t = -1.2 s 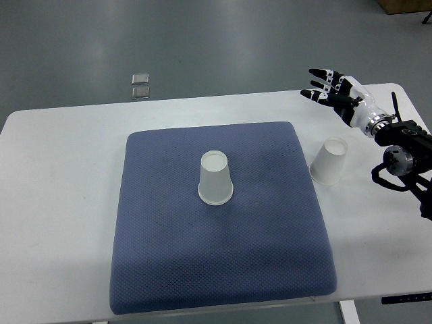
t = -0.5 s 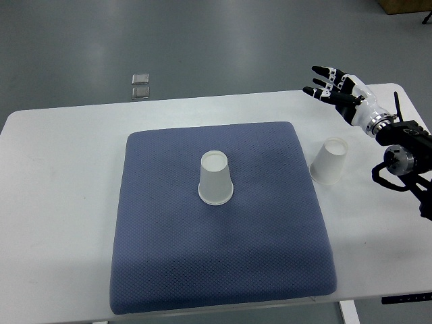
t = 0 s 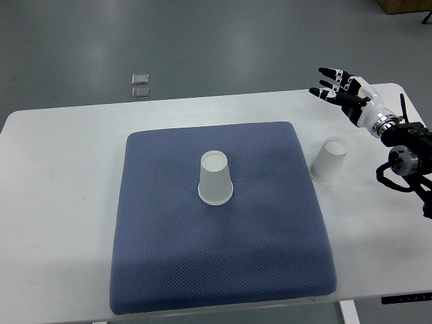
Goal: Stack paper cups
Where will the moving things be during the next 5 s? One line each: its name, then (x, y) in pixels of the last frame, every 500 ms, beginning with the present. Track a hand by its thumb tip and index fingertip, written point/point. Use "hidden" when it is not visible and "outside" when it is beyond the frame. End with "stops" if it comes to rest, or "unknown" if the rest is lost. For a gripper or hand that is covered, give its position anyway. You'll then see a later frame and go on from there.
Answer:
white paper cup: (329, 161) (329, 161) (329, 161) (329, 161) (329, 161) (329, 161) (329, 161) (329, 160) (321, 141) (291, 104) (254, 108)
five-fingered robot hand: (309, 90)/(319, 70) (322, 85)/(332, 65) (349, 76)/(355, 53) (360, 100)/(356, 67) (352, 145)/(334, 117) (336, 159)/(316, 132) (334, 169)/(314, 145) (335, 166)/(316, 145) (328, 146)/(311, 126) (300, 109)/(281, 87) (264, 112)/(240, 92)

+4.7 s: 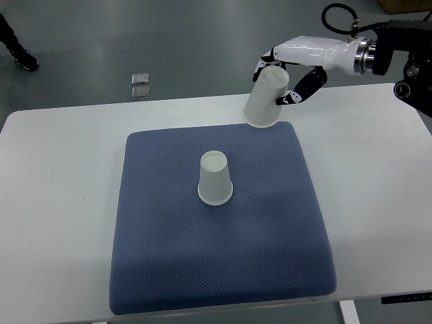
white paper cup: (266, 97) (246, 115) (226, 134) (214, 146) (217, 148) (220, 148) (221, 147) (220, 156) (217, 168) (215, 176) (215, 176)
five-fingered robot hand: (276, 102)/(254, 80) (256, 119)/(231, 100) (236, 136)/(208, 120) (225, 147)/(195, 133) (227, 149)/(198, 136) (232, 149)/(202, 137) (235, 148)/(205, 135) (238, 150)/(207, 134) (249, 129)/(219, 105) (274, 102)/(252, 72) (324, 87)/(324, 63)

